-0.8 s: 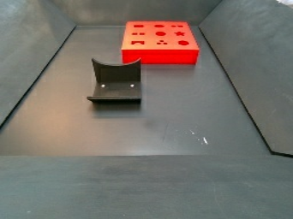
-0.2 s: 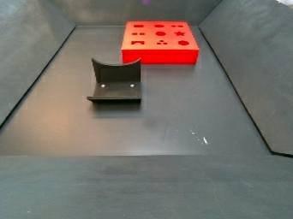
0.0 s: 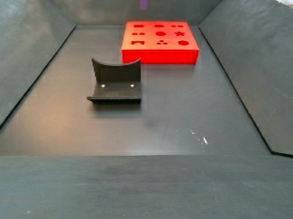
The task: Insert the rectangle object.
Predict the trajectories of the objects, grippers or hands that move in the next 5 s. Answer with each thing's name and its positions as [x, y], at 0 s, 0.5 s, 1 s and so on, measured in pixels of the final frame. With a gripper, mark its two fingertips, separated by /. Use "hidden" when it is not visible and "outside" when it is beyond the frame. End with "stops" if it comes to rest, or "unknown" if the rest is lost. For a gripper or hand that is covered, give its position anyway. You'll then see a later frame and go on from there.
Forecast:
purple rectangular peg: [144, 2] [139, 6] [139, 8] [140, 9] [140, 10] [139, 10] [137, 10] [138, 12] [139, 15] [138, 19] [138, 23]
robot gripper: outside outside outside outside outside [140, 3]/[140, 1] [137, 3]/[137, 1] [138, 5]/[138, 3] [139, 9]/[139, 6] [138, 17]/[138, 14] [138, 22]/[138, 19]

